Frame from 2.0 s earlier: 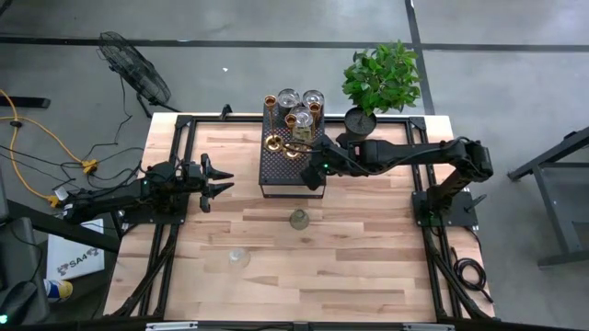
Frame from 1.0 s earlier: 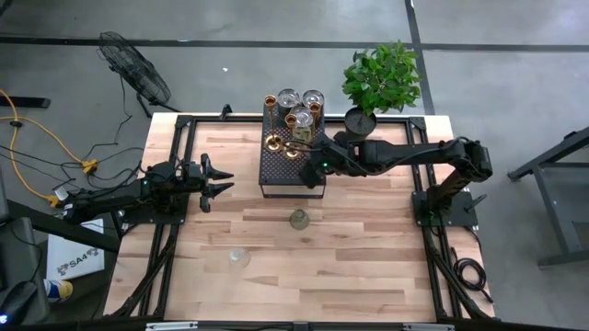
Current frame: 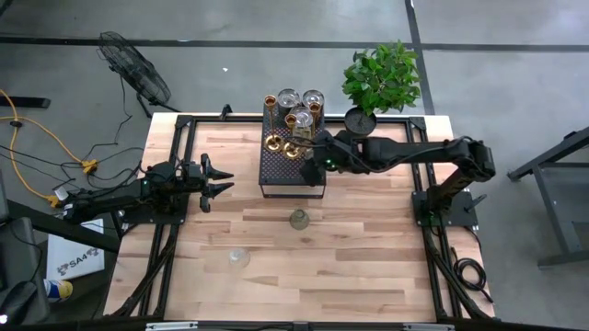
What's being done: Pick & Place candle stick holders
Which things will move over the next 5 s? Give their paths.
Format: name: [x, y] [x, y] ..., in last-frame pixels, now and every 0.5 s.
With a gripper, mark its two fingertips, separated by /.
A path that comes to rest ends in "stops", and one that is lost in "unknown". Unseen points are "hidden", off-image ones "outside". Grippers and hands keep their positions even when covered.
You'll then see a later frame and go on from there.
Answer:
robot's left gripper: [234, 177]/[234, 184] [234, 177]/[234, 184] [234, 177]/[234, 184] [234, 177]/[234, 184] [234, 177]/[234, 184] [234, 177]/[234, 184] [234, 177]/[234, 184] [234, 177]/[234, 184] [234, 183]/[233, 189] [231, 203]/[228, 210] [219, 239]/[213, 245]
robot's right gripper: [306, 161]/[318, 150] [308, 160]/[320, 149] [330, 192]/[338, 178] [341, 218]/[345, 207] [347, 223]/[346, 212] [353, 221]/[352, 212] stops

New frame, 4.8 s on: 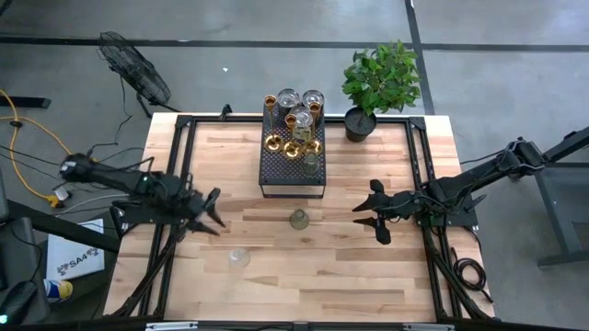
clear glass candle holder: [239, 257] [239, 257] [239, 257] [239, 257] [239, 257] [239, 257] [239, 257] [239, 257] [244, 252] [253, 235] [263, 216]
robot's left gripper: [226, 226]/[221, 233] [219, 239]/[213, 246] [226, 237]/[217, 252] [238, 246]/[228, 261] [241, 247]/[232, 262] [244, 248]/[234, 263] [242, 252]/[235, 263] [241, 253]/[236, 261] [244, 248]/[240, 256] [254, 234]/[252, 244] [259, 208]/[260, 217]

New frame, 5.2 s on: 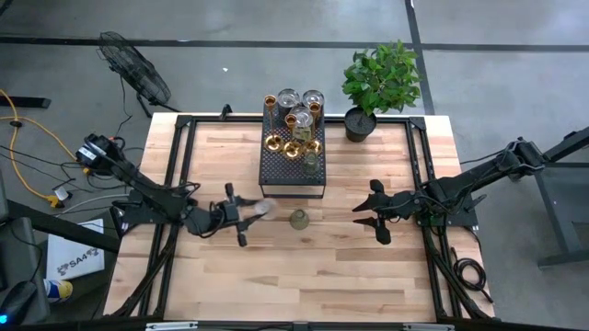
clear glass candle holder: [267, 209] [271, 191] [281, 176] [286, 170] [286, 165] [287, 164] [288, 164] stops
robot's left gripper: [264, 202]/[266, 212] [270, 184]/[275, 193] [277, 166]/[283, 173] [285, 159]/[292, 165] [286, 154]/[293, 160] [287, 153]/[294, 159] [288, 155]/[295, 161] [289, 155]/[295, 161] [288, 155]/[295, 162] [291, 159]/[299, 169] [289, 155]/[298, 164]

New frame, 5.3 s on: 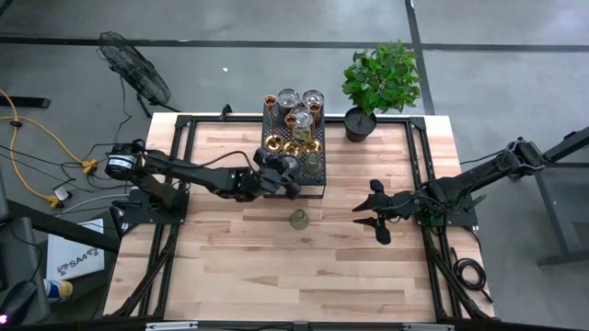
robot's left gripper: [291, 157]/[299, 166] [292, 156]/[301, 165] [290, 154]/[302, 166] [292, 149]/[305, 163] [294, 140]/[308, 156] [278, 154]/[290, 173] [270, 199]/[271, 220] [280, 213]/[280, 233] [289, 209]/[292, 227] [295, 204]/[301, 221] [301, 204]/[307, 222]

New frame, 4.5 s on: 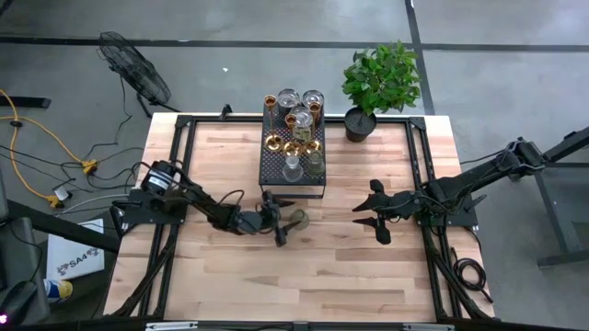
green glass candle holder: [299, 219] [299, 219] [299, 219] [294, 219] [286, 220] [277, 221] [260, 197] [263, 173] [265, 169] [267, 166] [269, 163]
robot's left gripper: [295, 204]/[301, 221] [301, 204]/[307, 222] [303, 205]/[308, 220] [304, 208]/[307, 217] [301, 212]/[304, 220] [283, 214]/[284, 223] [262, 189]/[266, 197] [263, 163]/[268, 170] [270, 158]/[274, 166] [272, 154]/[276, 162] [272, 152]/[276, 160]

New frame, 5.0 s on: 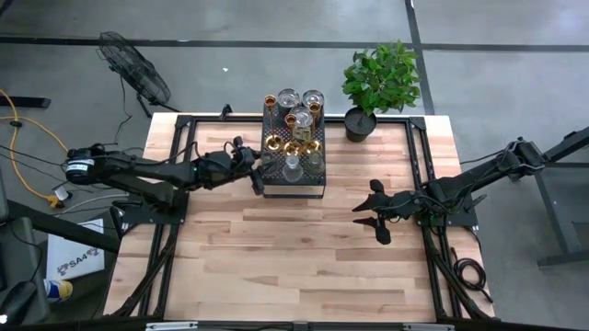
robot's left gripper: [272, 152]/[276, 160] [274, 154]/[277, 162] [278, 152]/[282, 160] [277, 151]/[281, 159] [277, 151]/[281, 160] [275, 148]/[281, 159] [278, 142]/[285, 156] [266, 145]/[270, 160] [242, 161]/[242, 177] [228, 181]/[228, 183] [227, 186]/[227, 186]

